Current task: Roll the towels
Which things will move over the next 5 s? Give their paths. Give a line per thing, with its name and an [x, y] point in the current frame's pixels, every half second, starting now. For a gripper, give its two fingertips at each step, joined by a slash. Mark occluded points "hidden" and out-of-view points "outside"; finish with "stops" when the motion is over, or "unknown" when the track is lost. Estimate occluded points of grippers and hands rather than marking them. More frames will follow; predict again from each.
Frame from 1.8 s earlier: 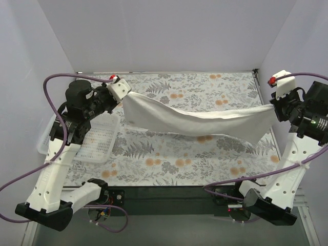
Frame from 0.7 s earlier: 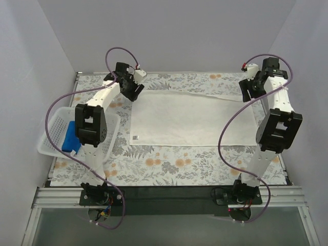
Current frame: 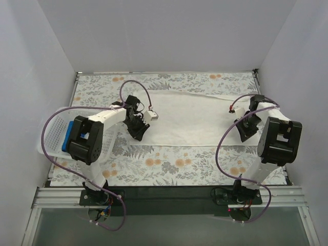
robot's left gripper: [140, 138]/[141, 140] [134, 143]/[135, 144] [160, 109]/[162, 112] [170, 120]/[172, 124] [169, 122]/[171, 125] [165, 119]/[168, 122] [145, 95]/[148, 97] [137, 95]/[139, 96] [137, 88]/[143, 94] [136, 117]/[138, 122] [132, 131]/[133, 134]
robot's right gripper: [242, 141]/[244, 140] [244, 148]/[245, 147] [247, 97]/[247, 97] [245, 101]/[247, 101] [244, 97]/[247, 96] [240, 90]/[245, 90] [234, 89]/[240, 88] [238, 94]/[242, 94] [234, 92]/[247, 88] [237, 127]/[243, 123] [244, 137]/[248, 135]

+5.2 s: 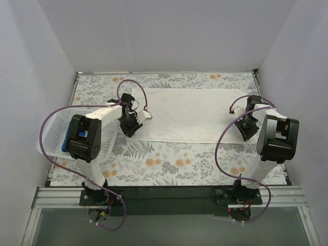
white towel: [192, 116] [193, 116] [192, 121] [191, 126] [191, 126] [191, 126] [191, 126] [191, 125] [191, 124] [192, 126] [192, 135]
robot's left gripper: [131, 134]/[132, 137] [129, 134]/[130, 136] [127, 141]/[128, 143] [136, 111]/[139, 118] [139, 96]/[144, 100] [132, 91]/[138, 95] [133, 93]/[140, 97] [137, 95]/[139, 96] [137, 93]/[138, 94] [135, 95]/[135, 97] [130, 123]/[130, 125]
robot's right gripper: [245, 140]/[248, 139] [252, 141]/[255, 140] [251, 147]/[254, 145] [249, 123]/[259, 117] [251, 97]/[258, 95] [247, 97]/[253, 95] [245, 99]/[246, 99] [246, 99]/[246, 99] [249, 95]/[249, 95] [258, 98]/[258, 98] [252, 134]/[252, 133]

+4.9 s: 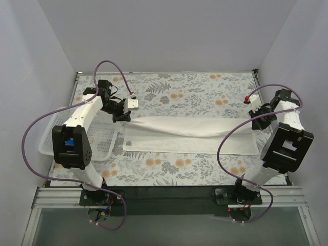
white towel: [192, 135] [192, 136] [192, 138] [192, 140] stops
robot's left gripper: [130, 119]/[130, 121] [131, 137]/[131, 139] [130, 131]/[130, 132] [128, 139]/[128, 141] [130, 134]/[130, 135] [128, 141]/[127, 142] [129, 147]/[129, 148] [129, 148]/[128, 149] [128, 146]/[126, 153] [135, 135]/[135, 139] [131, 148]/[131, 151]
robot's right gripper: [253, 129]/[253, 128] [252, 139]/[252, 139] [259, 138]/[260, 138] [253, 154]/[253, 153] [259, 143]/[260, 143] [259, 150]/[260, 149] [257, 153]/[257, 153] [257, 153]/[257, 152] [257, 152]/[261, 147] [256, 138]/[258, 136] [248, 148]/[250, 147]

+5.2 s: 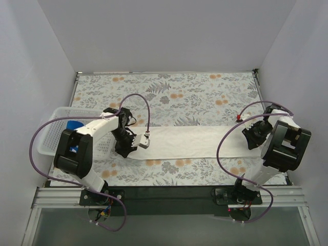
white towel: [192, 142] [192, 142] [192, 140] [194, 133] [195, 130] [195, 130] [195, 130] [196, 130] [184, 129] [178, 129] [176, 129]
robot's left gripper: [127, 155]/[126, 158] [136, 131]/[137, 134] [133, 130]/[134, 131] [140, 114]/[140, 115] [137, 116]/[140, 119] [137, 113]/[142, 118] [137, 114]/[142, 119] [137, 113]/[144, 120] [138, 107]/[148, 117] [135, 108]/[146, 116] [134, 111]/[145, 119]
robot's right gripper: [249, 149]/[251, 147] [250, 136]/[252, 134] [246, 134]/[247, 133] [250, 134]/[251, 133] [254, 121]/[261, 119] [255, 133]/[263, 133] [256, 134]/[259, 135] [256, 134]/[257, 134] [233, 123]/[233, 123] [200, 129]/[200, 129] [193, 129]/[193, 129]

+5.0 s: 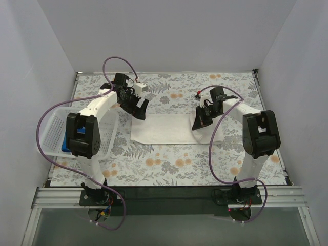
robot's left gripper: [134, 111]/[145, 119] [133, 111]/[145, 119] [133, 111]/[145, 119] [136, 113]/[145, 120] [140, 129]/[141, 130] [148, 112]/[149, 113] [151, 104]/[154, 107] [159, 116]/[161, 116] [163, 105]/[166, 107] [149, 90]/[156, 99] [169, 147]/[167, 158]
robot's right gripper: [192, 129]/[193, 129] [190, 128]/[190, 128] [187, 128]/[188, 128] [194, 120]/[195, 120] [209, 139]/[209, 139] [197, 151]/[199, 150] [194, 135]/[196, 134] [205, 141]/[206, 141] [186, 153]/[187, 152] [181, 135]/[182, 134] [177, 134]/[179, 134]

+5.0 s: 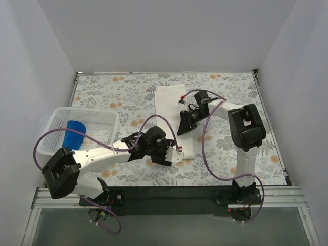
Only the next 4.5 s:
white towel: [174, 123] [174, 123] [174, 126] [174, 132] [173, 130] [172, 128] stops
robot's left gripper: [169, 147]/[167, 158] [170, 153]/[169, 160] [167, 167]/[167, 168] [172, 160]/[172, 161] [169, 143]/[169, 145] [166, 139]/[166, 140] [165, 137]/[165, 140] [152, 130]/[153, 137] [165, 137]/[162, 150] [169, 143]/[166, 156]
robot's right gripper: [177, 134]/[179, 134] [177, 136]/[179, 136] [177, 146]/[179, 145] [181, 130]/[184, 128] [189, 125]/[193, 123] [187, 128]/[189, 127] [181, 142]/[183, 141] stops

